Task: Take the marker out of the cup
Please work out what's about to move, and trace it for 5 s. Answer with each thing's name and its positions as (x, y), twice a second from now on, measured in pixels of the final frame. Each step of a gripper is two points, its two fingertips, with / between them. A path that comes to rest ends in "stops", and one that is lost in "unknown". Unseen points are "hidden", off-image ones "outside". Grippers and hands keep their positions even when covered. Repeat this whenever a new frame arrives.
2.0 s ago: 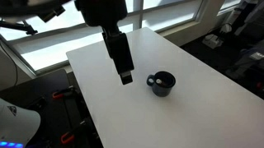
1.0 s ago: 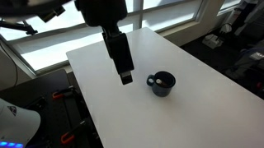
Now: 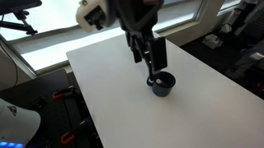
gripper: (155, 77)/(139, 62) (157, 78)/(141, 62) (160, 75)/(144, 61) (173, 66)/(155, 55) (177, 72)/(159, 60) (176, 72)/(159, 61) (171, 74)/(156, 63) (170, 81)/(156, 70) (169, 83)/(155, 72) (168, 86)/(155, 74) (166, 87)/(155, 77)

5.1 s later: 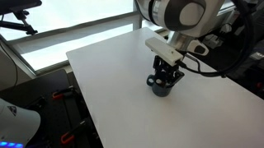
red-capped white marker: (163, 83) (163, 83) (163, 83) (163, 83) (163, 83) (163, 83) (168, 79) (182, 64) (180, 52) (165, 47) (158, 55)
gripper: (164, 87)/(156, 79) (167, 89)/(156, 77) (166, 88)/(155, 75) (163, 86)/(158, 79) (163, 85)/(158, 80) (161, 84)/(159, 81) (166, 81)/(163, 78) (186, 60)/(182, 57) (181, 48)/(177, 45) (167, 45)/(163, 43) (156, 56)/(152, 54)

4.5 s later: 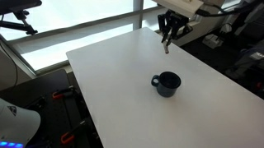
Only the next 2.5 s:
red-capped white marker: (165, 47) (159, 54) (152, 62) (146, 69) (145, 73) (144, 78)
gripper: (168, 45)/(164, 42) (156, 55)/(153, 53) (152, 63)/(149, 61) (148, 67)/(145, 65) (147, 69)/(144, 66) (153, 69)/(147, 63)

